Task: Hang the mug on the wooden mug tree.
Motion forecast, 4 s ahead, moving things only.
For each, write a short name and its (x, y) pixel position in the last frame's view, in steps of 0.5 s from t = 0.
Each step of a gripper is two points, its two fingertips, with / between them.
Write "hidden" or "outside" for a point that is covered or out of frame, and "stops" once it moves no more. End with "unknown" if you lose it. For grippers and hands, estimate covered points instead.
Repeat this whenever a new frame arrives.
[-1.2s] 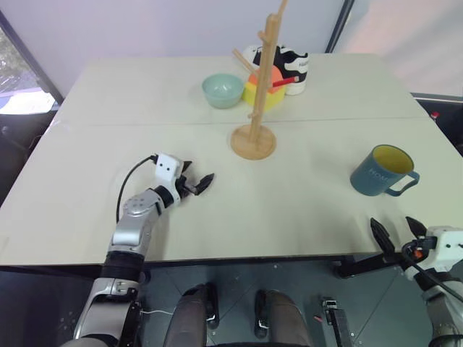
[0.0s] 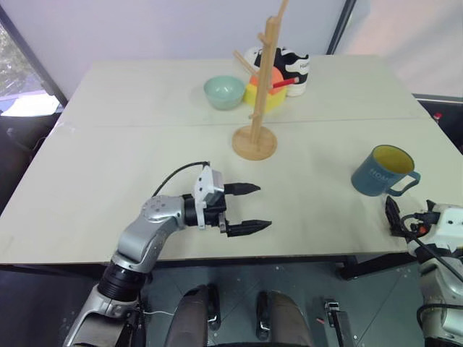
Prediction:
blue mug with yellow interior: (383, 171) (377, 170) (369, 170) (360, 170) (321, 138) (288, 110) (271, 103) (269, 109) (265, 111)
left gripper: (260, 188)/(272, 223) (263, 182)/(275, 217) (261, 178)/(273, 213) (258, 174)/(272, 208) (229, 149)/(246, 179) (209, 129)/(228, 157) (191, 124)/(213, 148) (168, 131)/(194, 147) (143, 148)/(170, 155)
right gripper: (389, 196)/(427, 200) (387, 188)/(416, 192) (383, 182)/(400, 183) (379, 175)/(384, 174) (339, 136)/(344, 133) (305, 105)/(308, 100) (296, 98)/(302, 91) (316, 105)/(331, 95) (321, 137)/(339, 129)

